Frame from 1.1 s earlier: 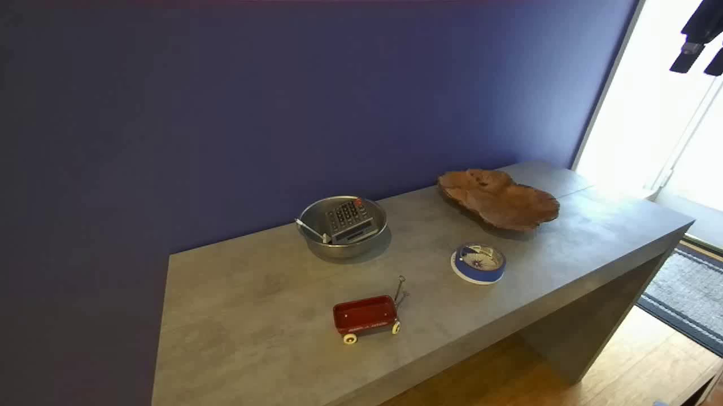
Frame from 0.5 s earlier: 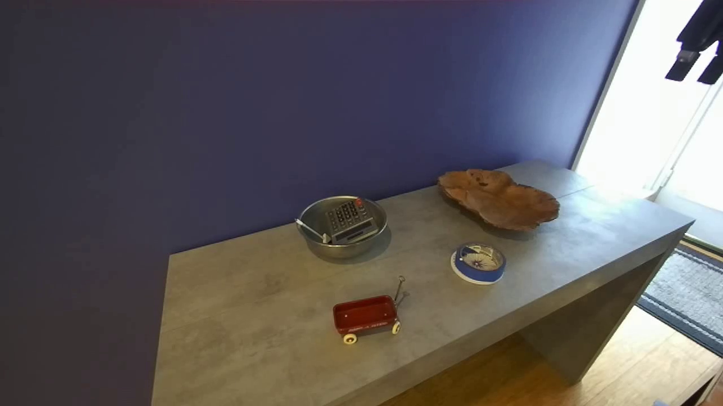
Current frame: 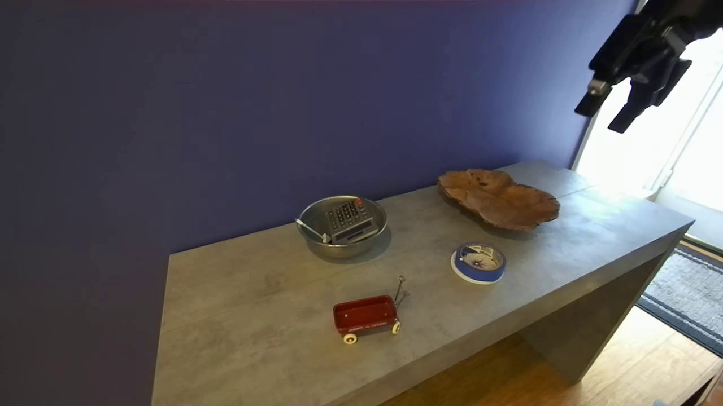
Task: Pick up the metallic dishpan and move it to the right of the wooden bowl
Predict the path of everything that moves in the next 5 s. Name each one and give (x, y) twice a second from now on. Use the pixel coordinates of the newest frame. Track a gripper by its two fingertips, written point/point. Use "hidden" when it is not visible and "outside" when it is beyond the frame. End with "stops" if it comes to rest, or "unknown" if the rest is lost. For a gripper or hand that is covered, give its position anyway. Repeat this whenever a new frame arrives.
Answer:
gripper: (610, 131)/(580, 116) (528, 184)/(492, 179) (474, 195)/(441, 200) (465, 201)/(431, 206) (459, 213)/(428, 215) (422, 212)/(397, 210) (424, 212)/(395, 207) (417, 212)/(388, 205) (405, 222)/(382, 216) (398, 224)/(380, 220) (384, 230)/(372, 227)

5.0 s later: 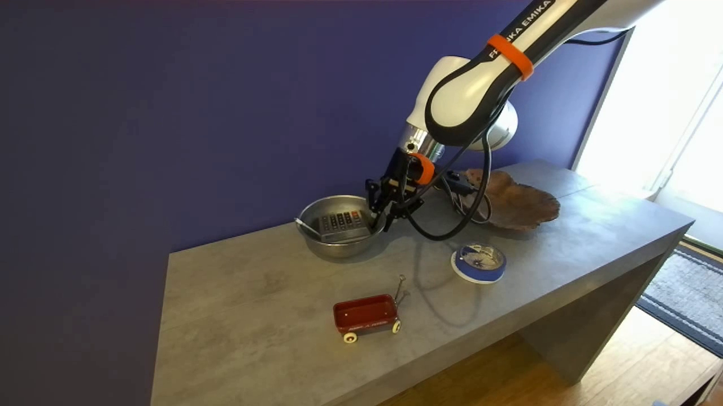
metal dishpan: (341, 226) (336, 229) (346, 208) (411, 198) (477, 188) (502, 183) (536, 169) (575, 158) (582, 162) (578, 166) (573, 167)
grey calculator: (343, 227) (339, 231) (349, 211) (413, 199) (477, 187) (495, 185) hidden (574, 160) (581, 163) (577, 167) (571, 168)
small white-handled utensil: (312, 230) (311, 244) (320, 221) (386, 205) (451, 189) (475, 182) (506, 163) (546, 152) (557, 155) (555, 158) (550, 158)
gripper: (384, 230)/(372, 227) (377, 232)/(374, 231) (385, 211)/(382, 210) (456, 186)/(453, 186) (524, 182)/(520, 181) (537, 185)/(534, 184) (578, 169)/(575, 168) (614, 165)/(611, 164) (618, 173)/(615, 171) (610, 172)/(608, 171) (594, 170)/(592, 168)

